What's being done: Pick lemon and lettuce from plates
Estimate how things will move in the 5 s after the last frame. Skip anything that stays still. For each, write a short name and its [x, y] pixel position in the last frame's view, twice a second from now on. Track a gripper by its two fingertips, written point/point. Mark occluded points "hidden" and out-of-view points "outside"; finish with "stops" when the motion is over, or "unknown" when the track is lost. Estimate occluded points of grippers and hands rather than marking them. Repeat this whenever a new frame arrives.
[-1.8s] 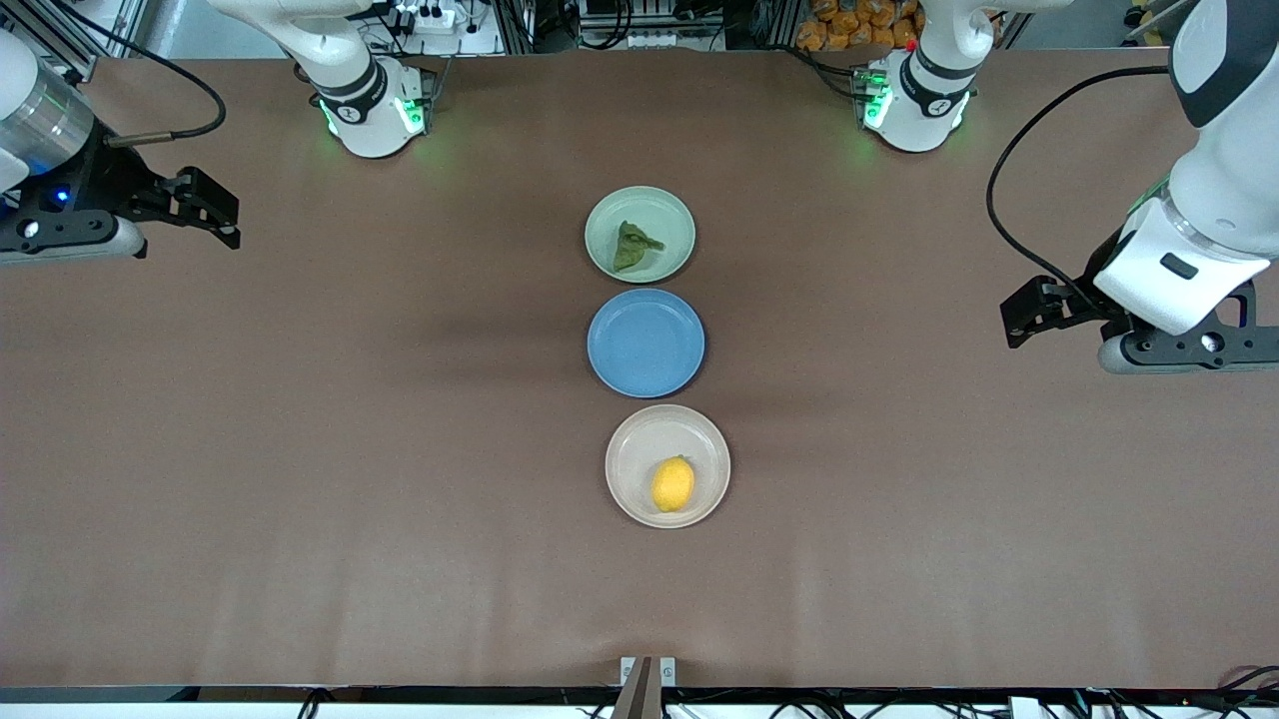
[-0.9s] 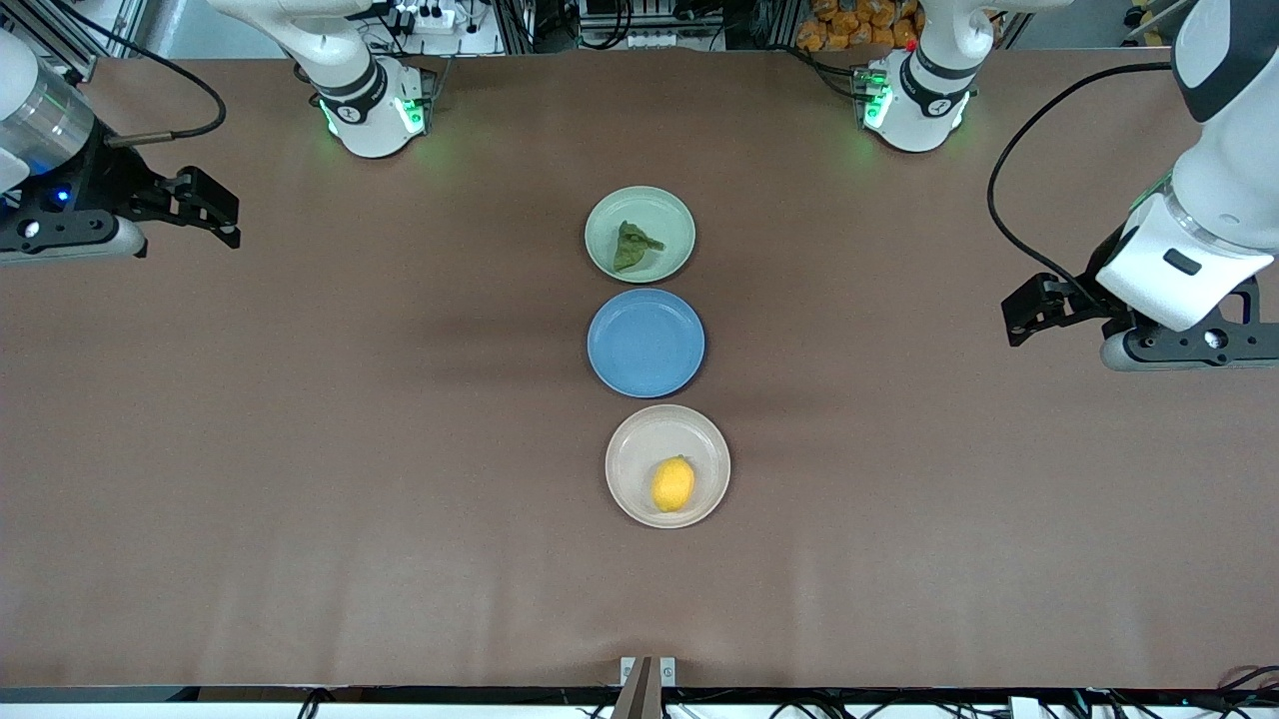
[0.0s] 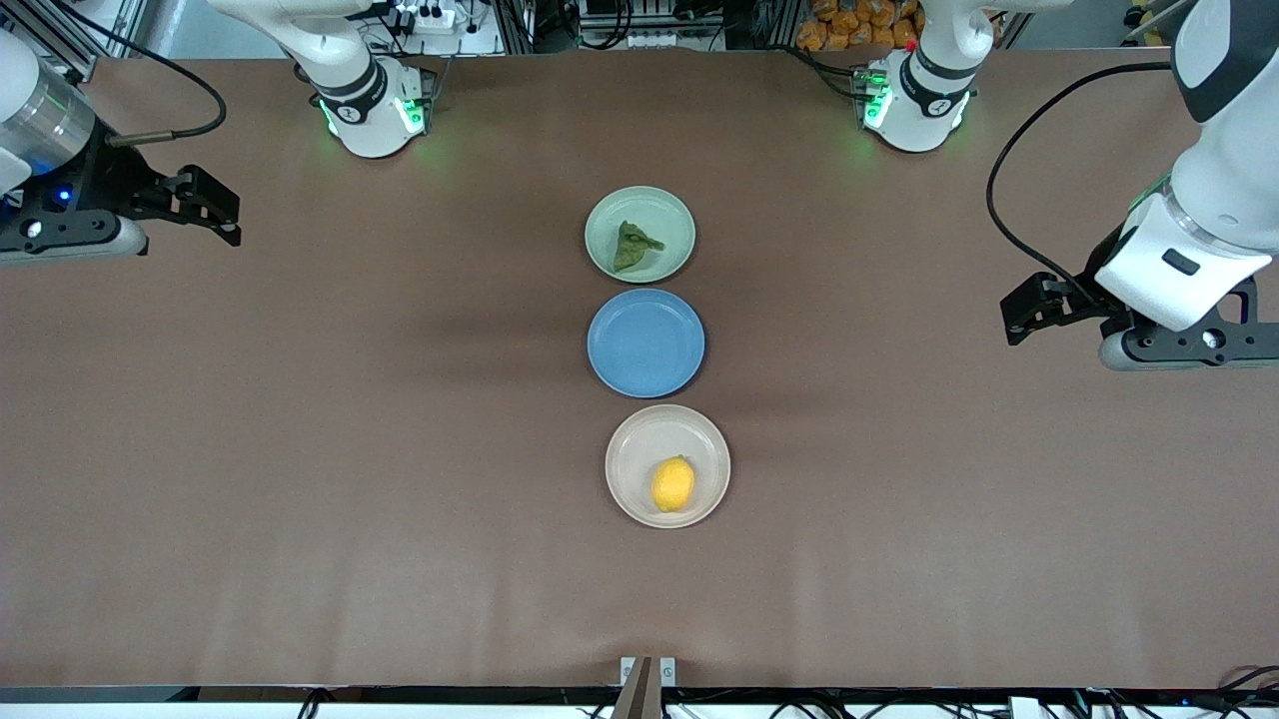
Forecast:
robot's left gripper: [1012, 338]/[1099, 336] [1009, 338]/[1096, 336] [1008, 337]/[1094, 336] [1003, 336]/[1090, 335] [955, 335]/[1038, 339] [884, 344]/[963, 357] [831, 375]/[905, 391] [786, 408]/[855, 426] [710, 427]/[772, 450] [677, 456]/[732, 478] [668, 474]/[720, 494]
robot's right gripper: [150, 247]/[235, 238] [168, 243]/[252, 238] [220, 235]/[302, 229] [327, 213]/[405, 212] [445, 211]/[515, 218] [524, 217]/[586, 231] [562, 218]/[617, 234] [591, 221]/[640, 240] [608, 213]/[655, 232] [605, 231]/[651, 250] [606, 232]/[651, 251]

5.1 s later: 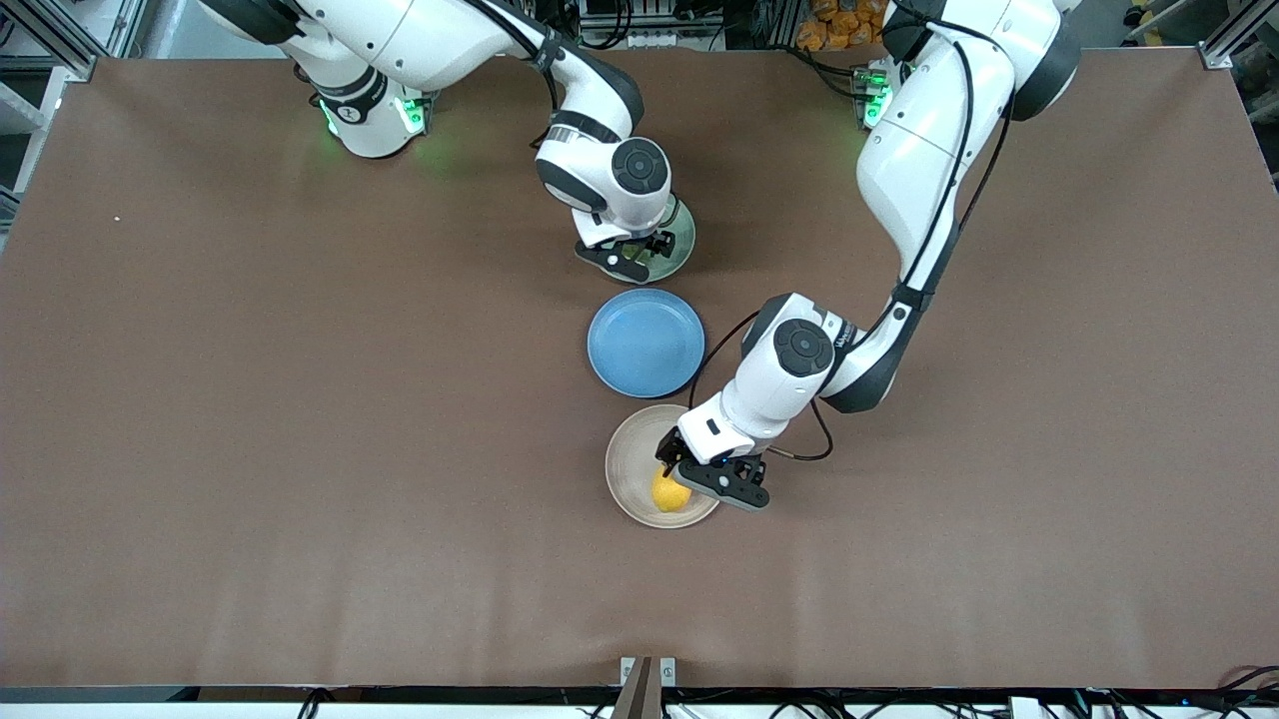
yellow lemon: [674, 483] [674, 483] [673, 483] [672, 485] [681, 487] [707, 491] [762, 495] [861, 483] [915, 476] [933, 465] [953, 440]
green lettuce leaf: [636, 246] [636, 246] [636, 246] [637, 248] [637, 252] [637, 257] [623, 275] [579, 301] [491, 327] [378, 365] [313, 386]
robot's left gripper: [665, 473]/[718, 494] [643, 466]/[693, 489] [645, 467]/[693, 489] [651, 475]/[683, 489] [651, 476]/[683, 491] [666, 475]/[700, 489] [741, 480]/[780, 491] [840, 469]/[883, 476] [893, 458]/[935, 461] [907, 448]/[948, 449] [928, 425]/[970, 425]
robot's right gripper: [606, 232]/[651, 251] [610, 227]/[654, 246] [613, 244]/[641, 260] [629, 258]/[633, 260] [635, 261]/[637, 263] [643, 258]/[646, 259] [620, 289]/[623, 290] [576, 315]/[580, 316] [489, 334]/[492, 335] [388, 368]/[392, 368] [320, 385]/[324, 385]

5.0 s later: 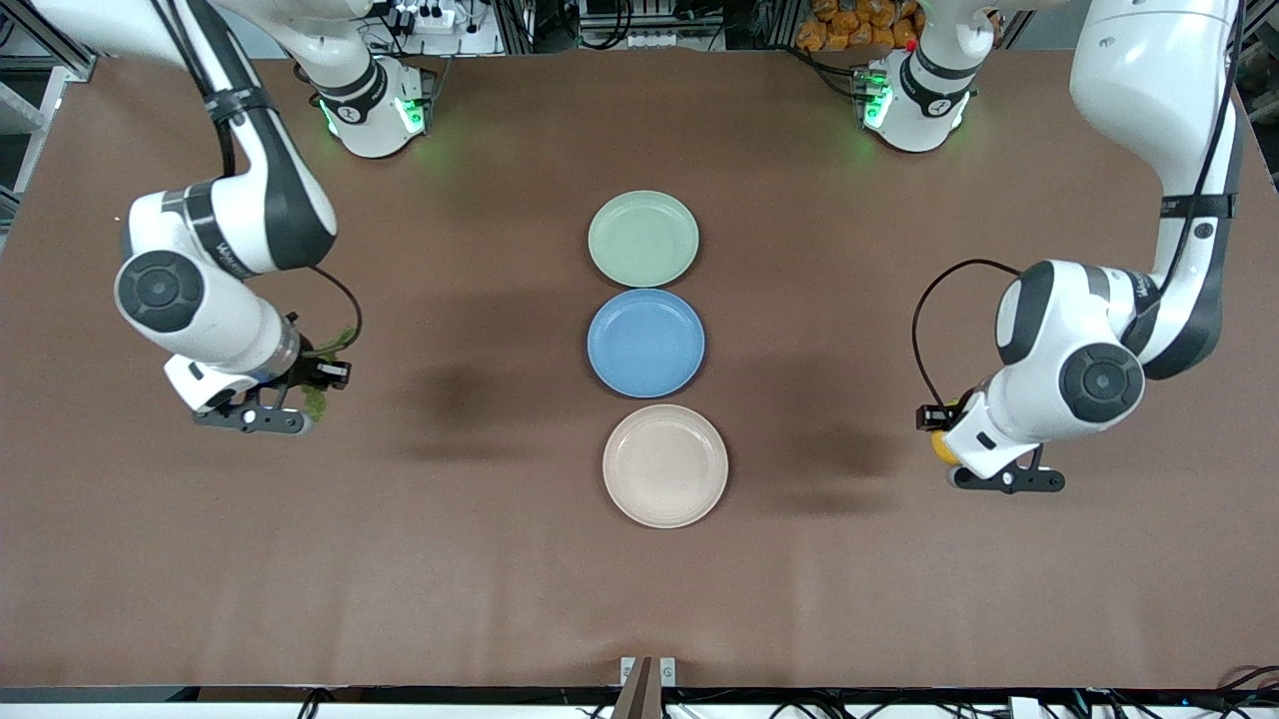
yellow lemon: [953, 441] [943, 415] stops
green lettuce leaf: [314, 385] [309, 388] [331, 409] [350, 427] stops
robot's left gripper: [928, 425]/[969, 426] [919, 406]/[959, 407] [931, 405]/[968, 404] [922, 405]/[958, 405] [909, 412]/[944, 412] [907, 418]/[959, 419] [941, 424]/[1001, 422] [977, 424]/[1045, 422] [1018, 420]/[1092, 415] [1055, 398]/[1136, 391] [1110, 350]/[1197, 341]
robot's right gripper: [323, 384]/[327, 385] [315, 390]/[319, 391] [286, 400]/[306, 402] [250, 396]/[310, 397] [205, 392]/[267, 389] [218, 363]/[283, 356] [181, 354]/[251, 348] [106, 320]/[182, 320] [71, 301]/[150, 305] [39, 282]/[124, 285] [32, 280]/[119, 282]

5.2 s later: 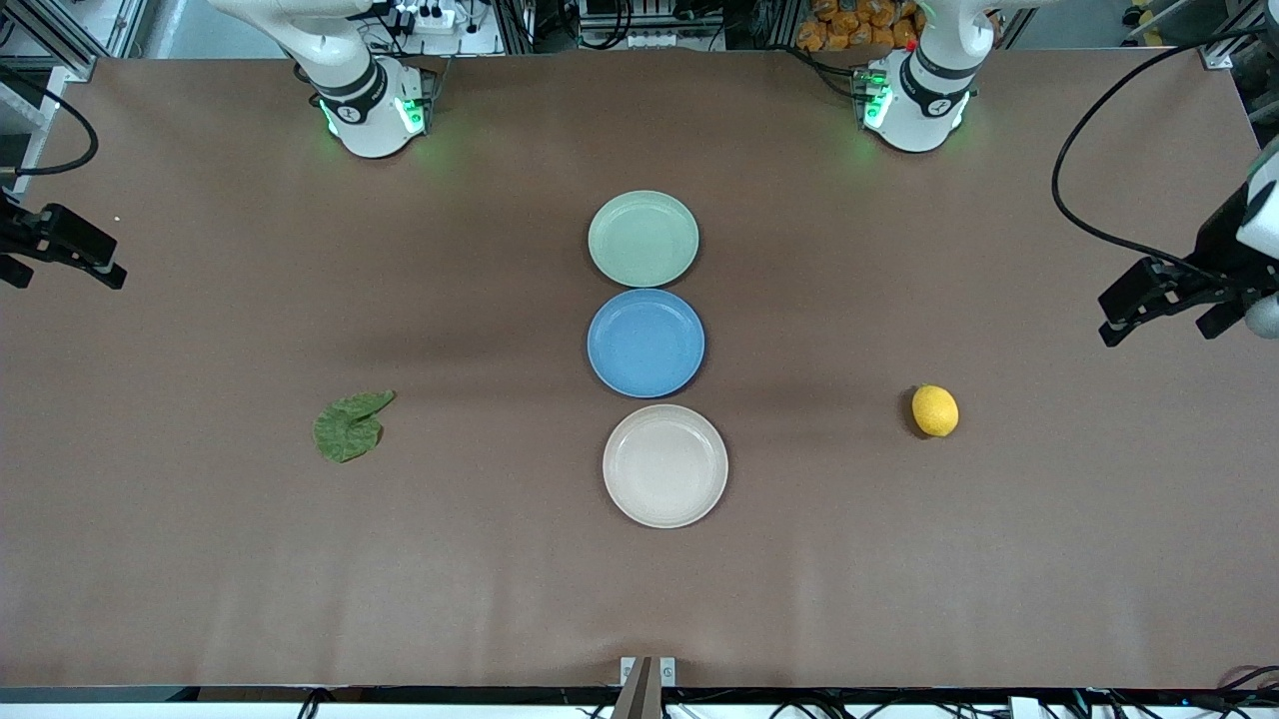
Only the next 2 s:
robot's left gripper: [1107, 340]/[1196, 332] [1076, 326]/[1167, 325] [1057, 315]/[1141, 315] stops

